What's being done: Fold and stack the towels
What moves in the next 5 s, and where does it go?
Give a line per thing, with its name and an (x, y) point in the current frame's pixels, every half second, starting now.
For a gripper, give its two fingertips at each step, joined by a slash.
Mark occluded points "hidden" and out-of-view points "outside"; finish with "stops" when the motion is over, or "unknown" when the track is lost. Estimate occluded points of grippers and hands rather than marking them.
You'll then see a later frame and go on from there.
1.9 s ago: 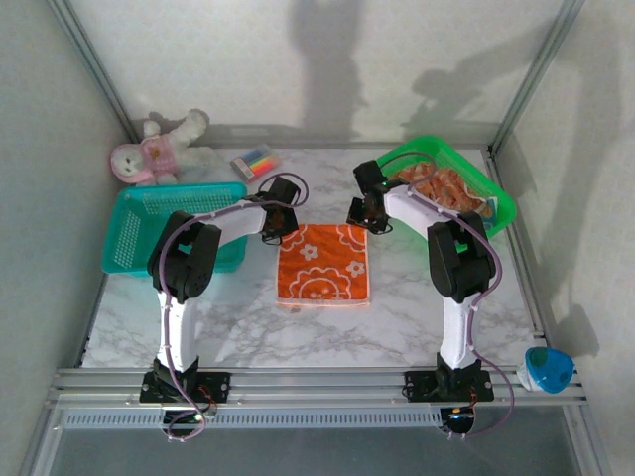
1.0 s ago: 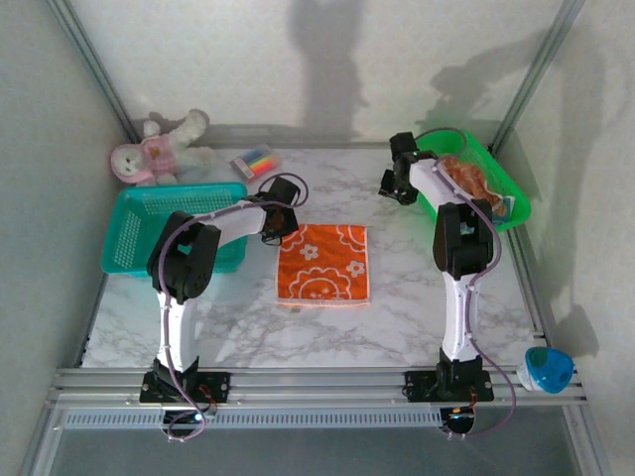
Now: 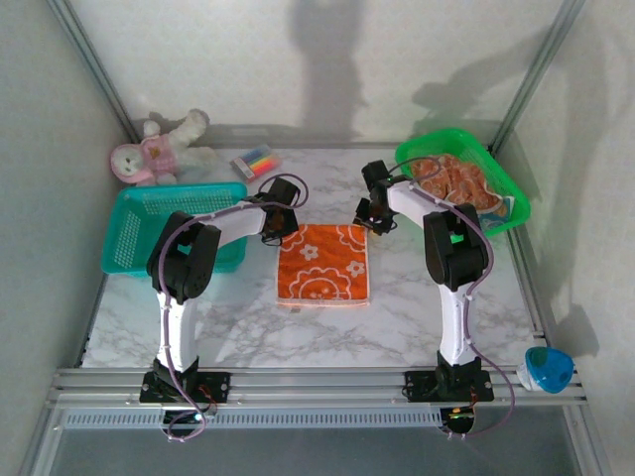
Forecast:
robot's left gripper: (284, 229)/(284, 229) (284, 227)/(284, 227) (281, 222)/(281, 222) (284, 223)/(284, 223) (278, 217)/(288, 214) (276, 219)/(282, 218) (279, 218)/(285, 217) (280, 224)/(285, 222) (283, 223)/(283, 223) (282, 214)/(282, 214) (280, 219)/(280, 219)
robot's right gripper: (360, 226)/(370, 230) (364, 225)/(364, 225) (367, 217)/(367, 217) (367, 222)/(367, 222) (361, 217)/(366, 219) (360, 215)/(366, 217) (361, 217)/(366, 219) (361, 220)/(367, 221) (362, 221)/(362, 221) (366, 214)/(366, 214) (369, 216)/(369, 216)

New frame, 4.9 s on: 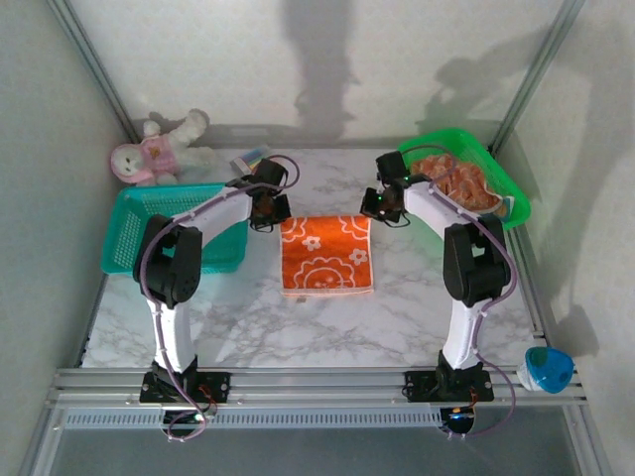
orange flower-pattern towel: (326, 255) (326, 260) (326, 266) (326, 269) (326, 271) (326, 272) stops
robot's left gripper: (280, 218)/(280, 218) (283, 231)/(283, 231) (280, 249)/(280, 249) (279, 254)/(279, 254) (277, 262)/(277, 262) (278, 268)/(278, 268) (278, 278)/(278, 278) (279, 285)/(279, 285) (273, 291)/(287, 287) (273, 284)/(290, 278) (280, 283)/(294, 277)
robot's right gripper: (368, 214)/(368, 214) (371, 231)/(371, 231) (374, 248)/(374, 248) (372, 255)/(372, 255) (372, 256)/(372, 256) (374, 265)/(374, 265) (372, 274)/(372, 274) (372, 278)/(372, 278) (368, 272)/(379, 273) (358, 266)/(374, 268) (355, 277)/(370, 279)

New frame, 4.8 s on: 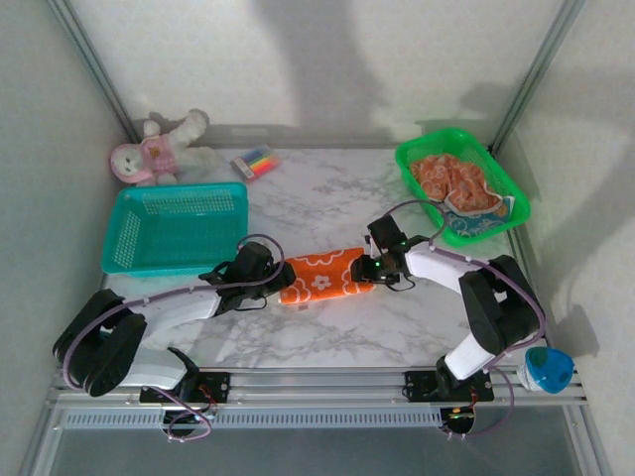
orange flower-pattern towel: (324, 276) (324, 276) (323, 276) (323, 276) (317, 270) (307, 261) (280, 238) (251, 215) (229, 220) (216, 225) (217, 230)
robot's left gripper: (276, 281)/(291, 274) (276, 287)/(290, 281) (275, 288)/(287, 283) (284, 284)/(285, 284) (283, 272)/(283, 272) (274, 248)/(274, 248) (256, 213)/(256, 213) (231, 184)/(231, 184) (192, 189)/(192, 189) (200, 206)/(200, 206) (204, 204)/(204, 204)
robot's right gripper: (356, 277)/(371, 278) (355, 277)/(370, 279) (354, 277)/(369, 278) (353, 276)/(367, 277) (357, 264)/(386, 268) (366, 255)/(399, 261) (365, 243)/(397, 249) stops

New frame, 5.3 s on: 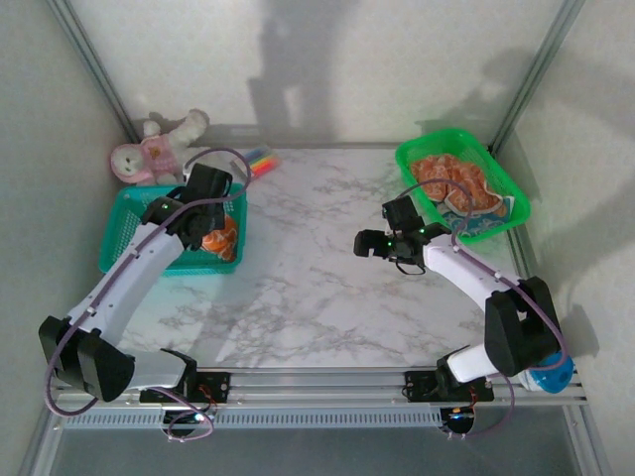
orange flower-pattern towel: (215, 232) (209, 233) (205, 233) (197, 235) (189, 237) stops
light orange bunny-pattern towel: (455, 182) (455, 182) (455, 182) (455, 182) (455, 182) (455, 182) (455, 182) (455, 182) (455, 183) (454, 182) (444, 172)
robot's left gripper: (199, 209)/(199, 209) (186, 211)/(186, 211) (180, 209)/(180, 209) (175, 220)/(180, 220) (150, 215)/(175, 213) (170, 221)/(194, 211) (168, 220)/(198, 199) (219, 227)/(247, 211) (244, 220)/(276, 208) stops
robot's right gripper: (361, 247)/(394, 253) (359, 247)/(391, 252) (357, 247)/(388, 253) (356, 247)/(387, 253) (355, 247)/(386, 253) (356, 247)/(387, 253) (361, 238)/(394, 244) (417, 176)/(444, 189) (440, 170)/(455, 180) (447, 183)/(447, 183) (464, 126)/(464, 126)

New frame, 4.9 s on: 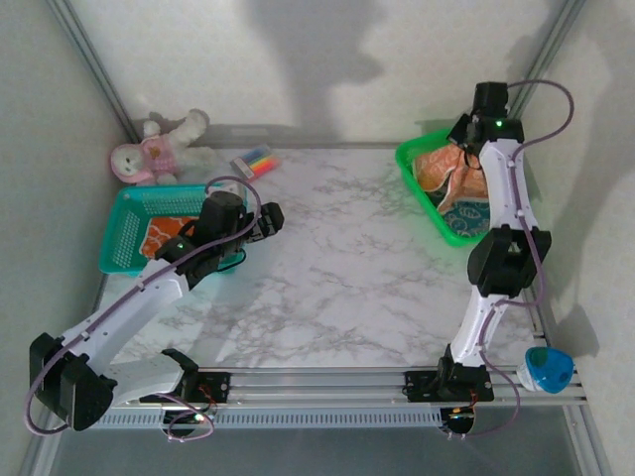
light orange bunny-pattern towel: (455, 175) (400, 162) (352, 229) (342, 262) (341, 264) (341, 264) (327, 265) (310, 267) (302, 269) (300, 260) (306, 254)
robot's left gripper: (242, 222)/(275, 211) (244, 221)/(277, 211) (237, 227)/(270, 216) (267, 258)/(287, 252) (292, 283)/(306, 281) (301, 276)/(312, 274) (292, 263)/(292, 263) (257, 236)/(257, 236) (254, 243)/(254, 243) (266, 198)/(266, 198) (259, 231)/(259, 231)
robot's right gripper: (465, 141)/(465, 141) (423, 98)/(423, 98) (356, 196)/(356, 196) (353, 258)/(365, 260) (360, 254)/(378, 256) (361, 255)/(379, 257) (352, 263)/(360, 263) (314, 294)/(326, 293) (314, 238)/(334, 240) (331, 247)/(331, 247) (349, 289)/(363, 291)

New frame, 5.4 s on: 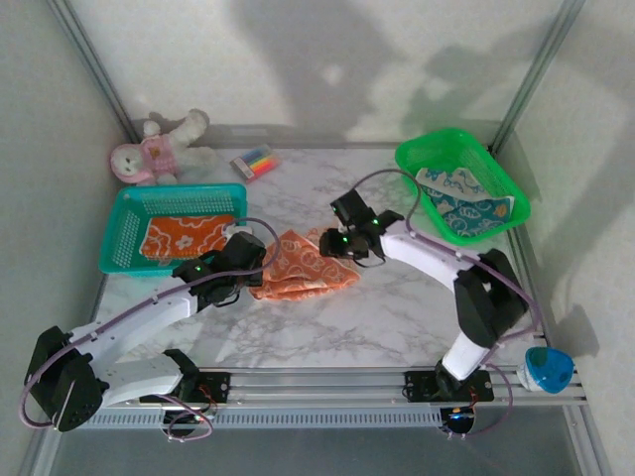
light orange bunny-pattern towel: (307, 267) (307, 267) (307, 267) (307, 267) (307, 266) (307, 266) (308, 267) (308, 267) (308, 269) (307, 264) (301, 244)
robot's left gripper: (249, 263)/(249, 263) (253, 267)/(253, 267) (255, 267)/(255, 267) (255, 268)/(255, 268) (259, 243)/(259, 243) (257, 252)/(257, 252) (250, 275)/(250, 275) (251, 274)/(251, 274) (251, 274)/(251, 274) (251, 269)/(251, 269) (260, 197)/(260, 197)
robot's right gripper: (325, 250)/(340, 251) (290, 227)/(300, 226) (284, 225)/(295, 225) (292, 227)/(292, 227) (300, 194)/(300, 194) (299, 199)/(304, 199) (282, 229)/(293, 228) (282, 231)/(295, 229) (291, 232)/(293, 232) (292, 225)/(292, 225) (335, 145)/(335, 145)

